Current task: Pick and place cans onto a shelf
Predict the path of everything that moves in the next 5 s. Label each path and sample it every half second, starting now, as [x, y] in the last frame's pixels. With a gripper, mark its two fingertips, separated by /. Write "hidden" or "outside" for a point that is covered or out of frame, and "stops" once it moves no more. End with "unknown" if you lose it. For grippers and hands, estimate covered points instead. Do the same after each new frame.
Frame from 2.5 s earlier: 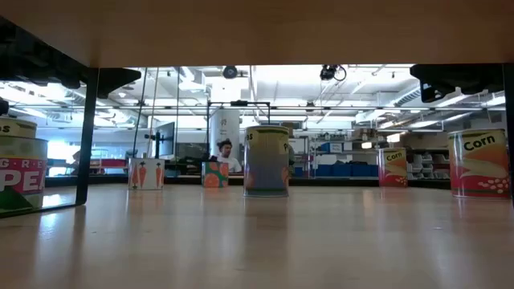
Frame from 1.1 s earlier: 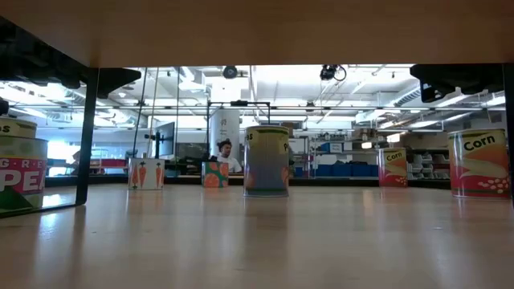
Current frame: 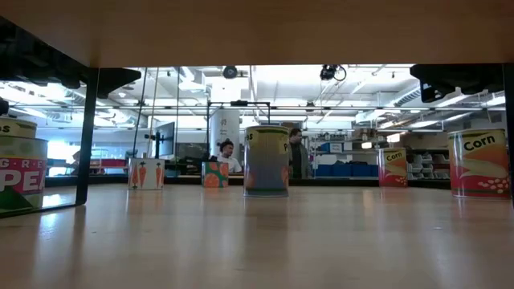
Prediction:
white carrot can: [146, 174] [146, 174] [146, 174] [146, 174] [146, 174] [147, 174] [147, 174] [138, 174] [135, 174] [130, 173] [125, 167]
left gripper: [141, 76]/[141, 73] [141, 76]/[141, 73] [138, 95]/[141, 92] [145, 88]/[163, 77] [153, 131]/[175, 125] [139, 157]/[164, 155] [146, 161]/[170, 160] [138, 161]/[161, 162] [137, 161]/[161, 162] [126, 163]/[153, 166] [108, 162]/[139, 168]

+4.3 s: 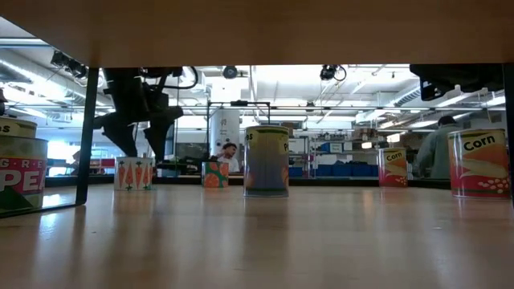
white carrot can: [133, 173] [125, 173] [131, 148] hidden hidden hidden hidden hidden hidden hidden hidden
left gripper: [136, 161]/[161, 162] [111, 167]/[141, 173] [114, 142]/[144, 148] outside outside outside outside outside outside outside outside

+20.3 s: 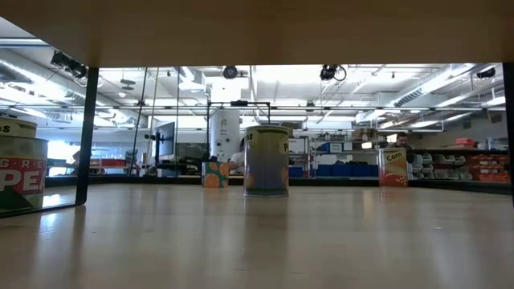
right gripper: outside outside outside outside outside outside outside outside outside [376, 107]/[405, 108] [374, 148]/[403, 146]

